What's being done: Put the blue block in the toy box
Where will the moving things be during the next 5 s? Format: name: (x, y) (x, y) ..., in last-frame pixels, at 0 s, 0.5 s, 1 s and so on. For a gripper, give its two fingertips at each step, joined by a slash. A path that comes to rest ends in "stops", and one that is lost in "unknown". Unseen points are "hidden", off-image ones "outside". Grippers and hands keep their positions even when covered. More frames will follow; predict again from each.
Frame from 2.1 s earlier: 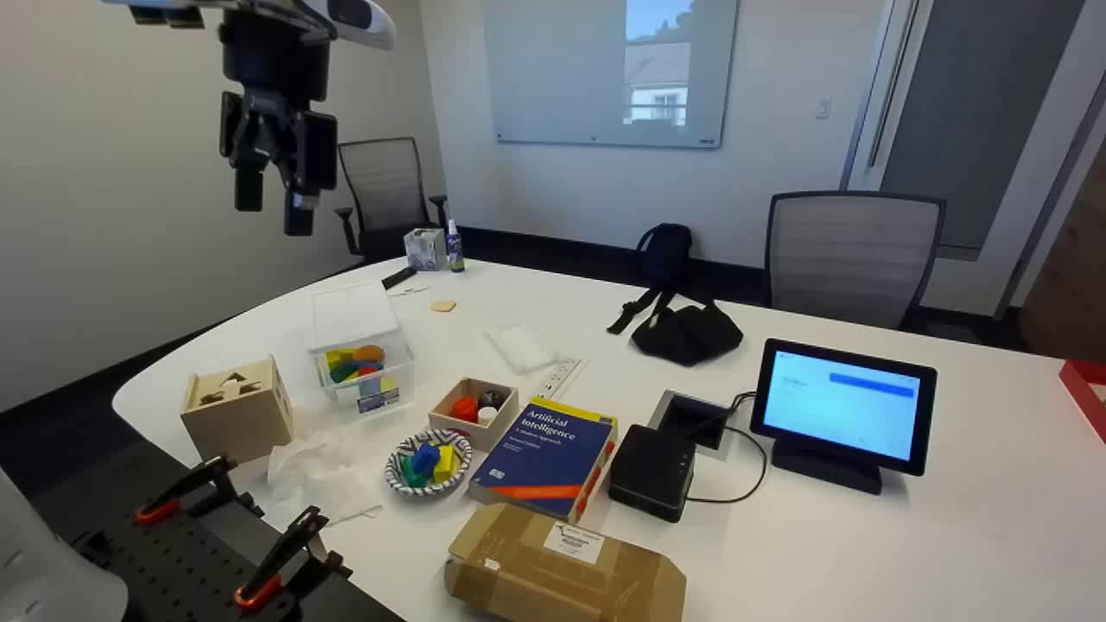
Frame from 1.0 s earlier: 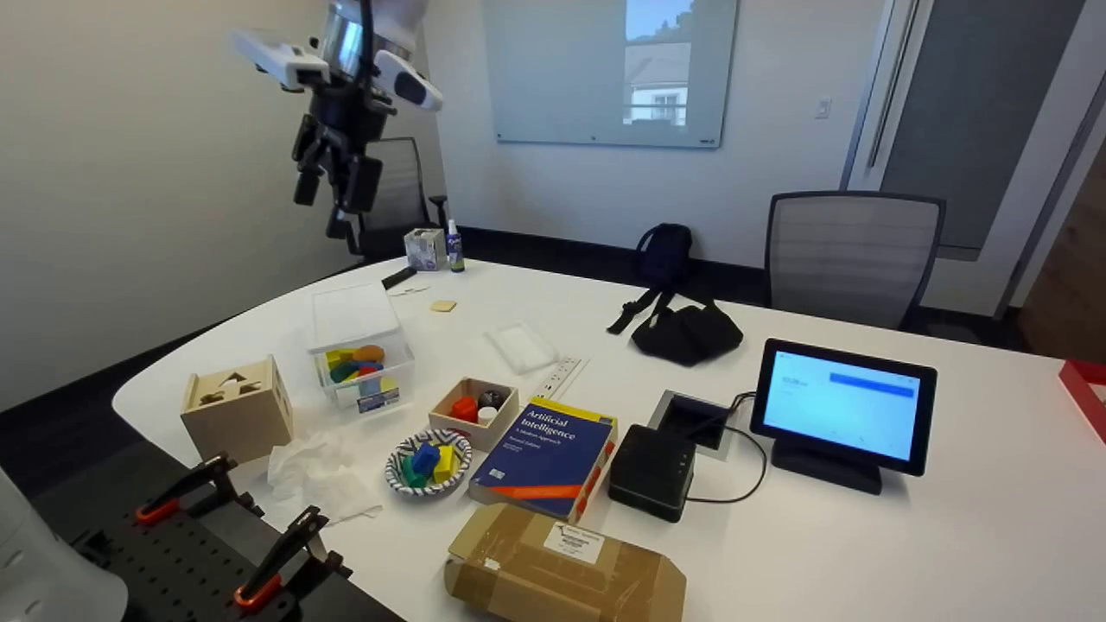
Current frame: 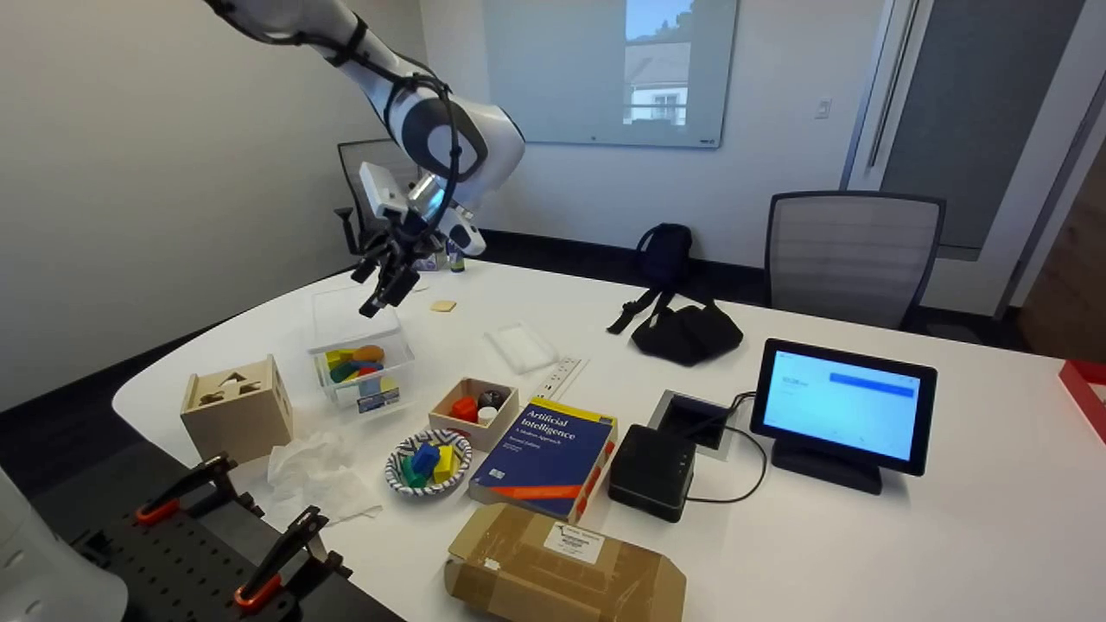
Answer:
gripper: (366, 316)/(358, 284) (390, 368)/(386, 336) (429, 398)/(424, 366) (447, 409)/(440, 376) (450, 405)/(444, 371) (446, 411)/(440, 377) (419, 436)/(417, 404) (404, 454)/(407, 422) (405, 451)/(413, 422) (412, 460)/(420, 431) (421, 467)/(428, 438)

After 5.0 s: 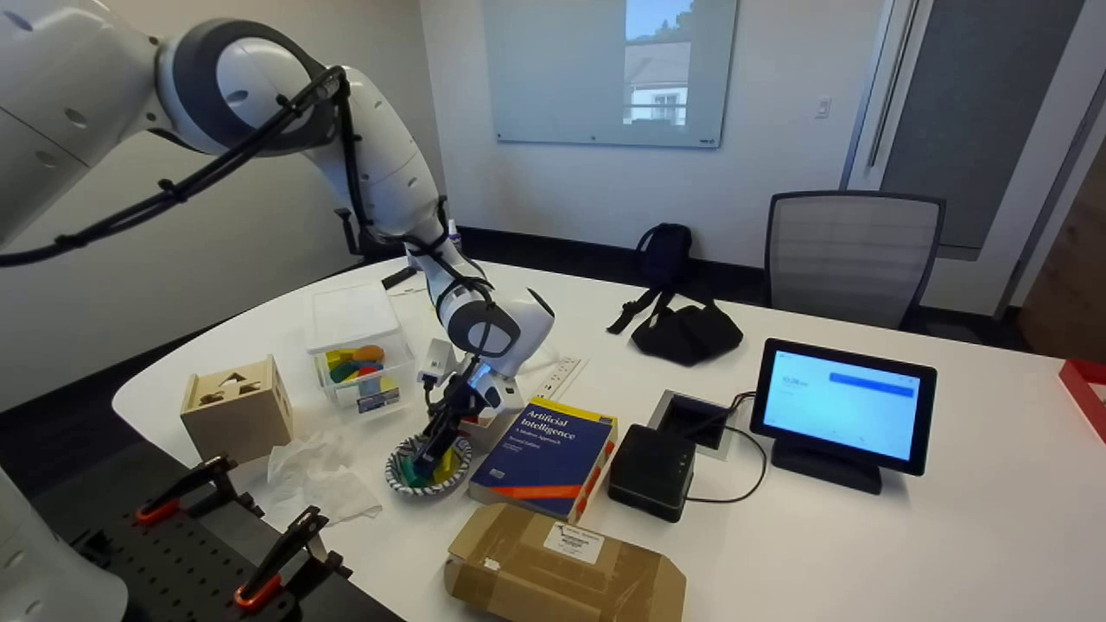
blue block: (425, 460) (423, 461) (418, 456) (388, 424) (319, 390) (280, 373) (270, 372) (270, 375) (252, 374) (217, 362) (216, 357)
gripper: (421, 467)/(428, 438) (420, 467)/(424, 449) (419, 463)/(422, 451) (385, 428)/(390, 419) (313, 395)/(322, 390) (270, 378)/(283, 375) (265, 381)/(278, 377) (265, 382)/(278, 377) (245, 381)/(259, 377) (199, 369)/(215, 365) (218, 361)/(228, 356)

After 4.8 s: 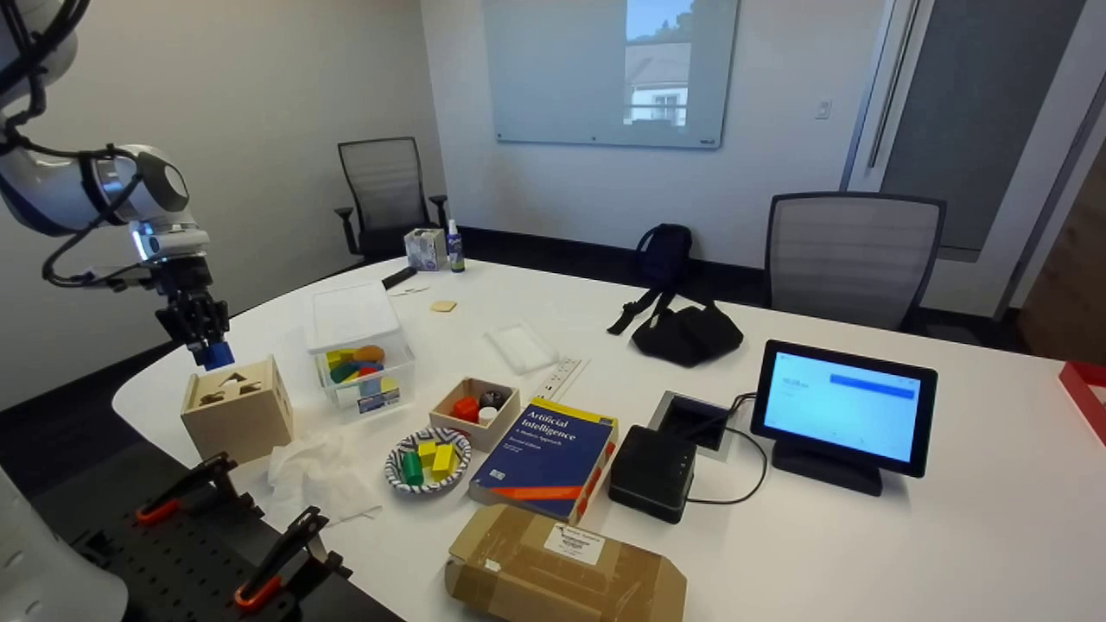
blue block: (214, 354) (219, 361) (206, 372) (193, 383) (213, 381) (218, 378) (217, 380) (215, 382) (213, 384) (207, 385) (202, 386)
gripper: (207, 363)/(220, 358) (218, 368)/(225, 362) (185, 387)/(194, 380) (186, 393)/(197, 384) (209, 389)/(217, 380) (211, 388)/(218, 377) (187, 394)/(194, 384) (194, 396)/(202, 386) (212, 391)/(217, 382) (206, 389)/(210, 380) (197, 395)/(201, 385)

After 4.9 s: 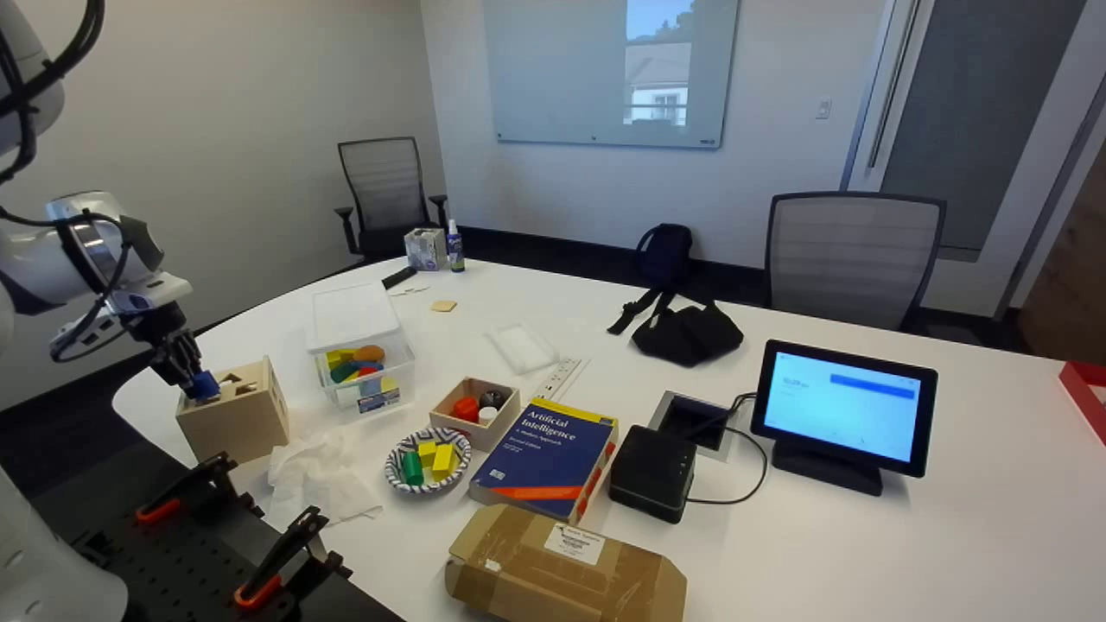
blue block: (202, 385) (202, 387) (201, 388) (199, 389) (197, 392) (204, 391) (213, 389) (214, 389) (206, 387) (194, 389) (180, 390)

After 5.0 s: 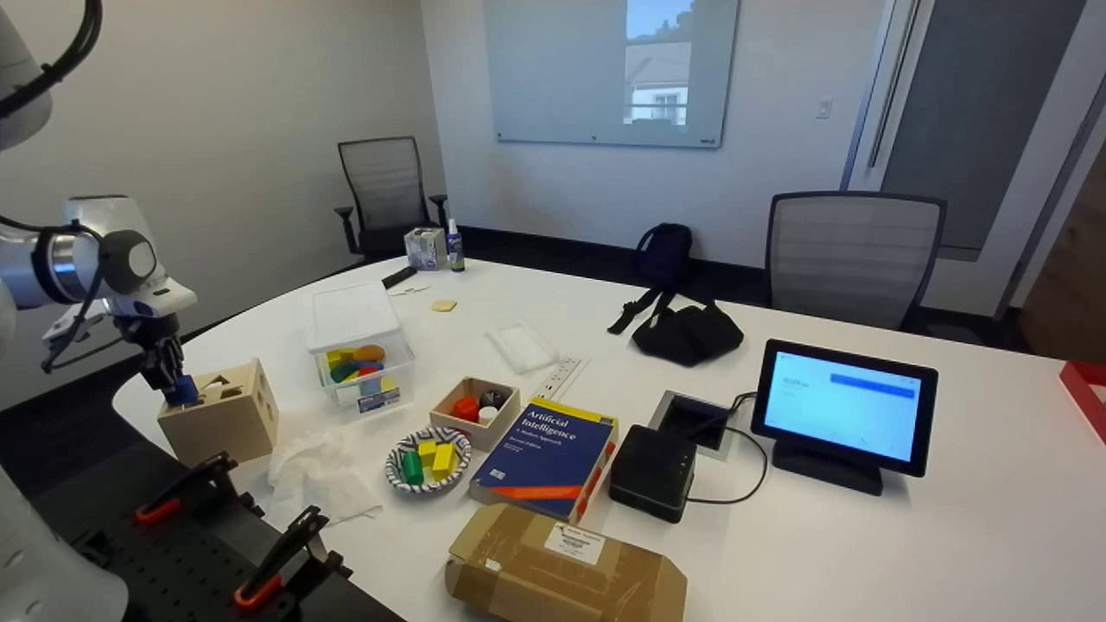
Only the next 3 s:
gripper: (177, 398)/(181, 387) (176, 400)/(181, 388) (180, 402)/(186, 390) (191, 410)/(198, 398) (187, 414)/(200, 393) (195, 411)/(211, 386) (210, 377)/(221, 358)

